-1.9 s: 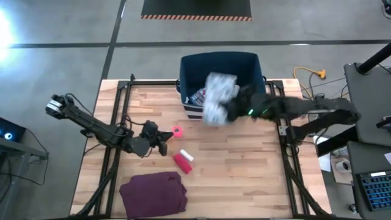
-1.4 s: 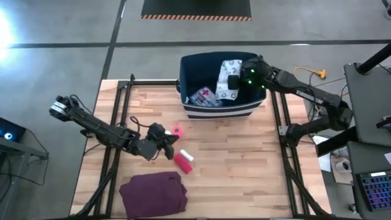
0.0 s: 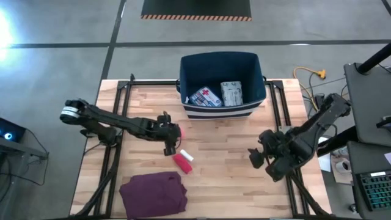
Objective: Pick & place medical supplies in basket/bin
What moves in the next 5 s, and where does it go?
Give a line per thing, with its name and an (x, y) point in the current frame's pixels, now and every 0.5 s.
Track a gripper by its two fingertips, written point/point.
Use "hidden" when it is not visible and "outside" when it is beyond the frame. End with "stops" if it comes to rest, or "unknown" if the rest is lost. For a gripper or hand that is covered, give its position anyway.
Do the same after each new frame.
pink tape roll: (177, 131) hidden hidden hidden hidden (202, 106) (204, 76) (199, 80) (198, 89) (201, 99) (201, 99)
robot's left gripper: (177, 132)/(178, 139) (175, 127)/(177, 134) (178, 130)/(179, 137) (179, 133)/(180, 137) (183, 135)/(183, 136) (205, 105)/(206, 106) (203, 76)/(204, 77) (200, 74)/(205, 81) (200, 76)/(204, 83) (184, 110)/(186, 120) (155, 133)/(161, 139)
robot's right gripper: (249, 149)/(257, 141) (247, 151)/(255, 145) (247, 151)/(255, 145) (247, 151)/(255, 145) (247, 151)/(255, 145) (248, 151)/(255, 145) (246, 150)/(253, 145) (246, 150)/(253, 145) (246, 150)/(252, 145) (246, 151)/(252, 145) (240, 155)/(245, 148)

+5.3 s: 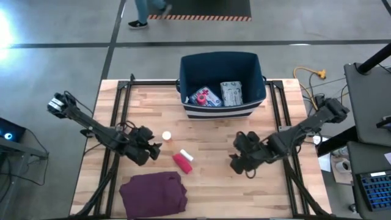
orange pill bottle with white cap: (167, 136) (167, 136) (167, 136) (167, 136) (166, 135) (168, 129) (174, 114) (192, 75) hidden (216, 88) (216, 88)
robot's left gripper: (155, 138)/(162, 144) (157, 135)/(165, 144) (160, 134)/(168, 142) (164, 132)/(172, 140) (166, 130)/(173, 137) (168, 131)/(172, 135) (171, 108)/(176, 113) (203, 73)/(207, 78) (206, 71)/(211, 81) (170, 106)/(175, 116) (160, 130)/(164, 136)
robot's right gripper: (230, 156)/(235, 148) (225, 155)/(230, 147) (225, 154)/(230, 147) (224, 152)/(230, 146) (225, 153)/(230, 146) (225, 153)/(230, 146) (229, 146)/(235, 140) (239, 145)/(246, 140) (238, 153)/(244, 148) (228, 161)/(232, 153) (199, 163)/(202, 155)

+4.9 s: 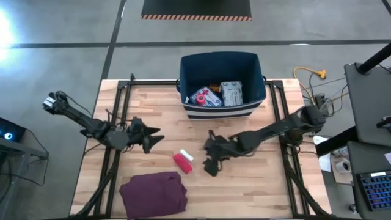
small white gauze roll: (186, 155) (186, 155) (190, 138) (194, 120) (197, 109) hidden hidden hidden hidden hidden hidden
red bandage roll: (182, 163) (182, 163) (180, 163) (179, 163) (178, 163) (178, 163) (178, 163) (178, 163) (178, 163) (178, 163) (190, 142)
robot's left gripper: (161, 129)/(164, 135) (161, 130)/(164, 137) (160, 130)/(163, 137) (159, 130)/(163, 137) (159, 127)/(163, 134) (159, 128)/(163, 135) (164, 140)/(165, 149) (173, 149)/(167, 157) (181, 160)/(173, 167) (179, 161)/(173, 167) (189, 149)/(187, 152)
robot's right gripper: (204, 163)/(207, 156) (187, 163)/(190, 156) (186, 158)/(188, 154) (188, 136)/(188, 136) (209, 95)/(209, 95) (218, 86)/(224, 83) (221, 94)/(230, 84) (232, 124)/(241, 111) (233, 133)/(242, 119) (233, 134)/(242, 120) (238, 137)/(248, 124)

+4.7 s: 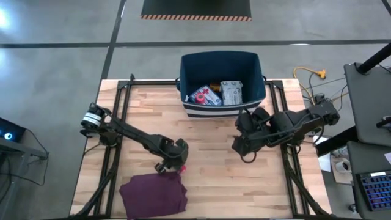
red bandage roll: (178, 163) (198, 128) (212, 112) (225, 96) hidden hidden hidden hidden hidden hidden hidden
robot's left gripper: (179, 160)/(176, 164) (200, 126)/(199, 129) (212, 67)/(213, 70) (223, 74)/(225, 85) (201, 63)/(204, 75) (171, 86)/(171, 95) (158, 94)/(157, 102) (164, 104)/(161, 113) (163, 103)/(160, 113) (160, 108)/(158, 117) (154, 113)/(151, 122)
robot's right gripper: (234, 136)/(243, 122) (240, 136)/(251, 124) (242, 140)/(254, 128) (245, 146)/(257, 137) (250, 133)/(260, 123) (252, 133)/(260, 124) (252, 131)/(255, 121) (254, 135)/(248, 121) (251, 130)/(242, 117) (251, 133)/(243, 121) (250, 136)/(243, 124)

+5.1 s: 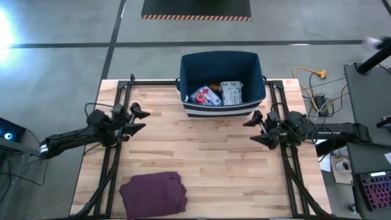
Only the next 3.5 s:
robot's left gripper: (154, 116)/(150, 125) (154, 122)/(151, 130) (157, 126)/(155, 133) (156, 128)/(152, 136) (157, 131)/(154, 138) (159, 133)/(156, 140) stops

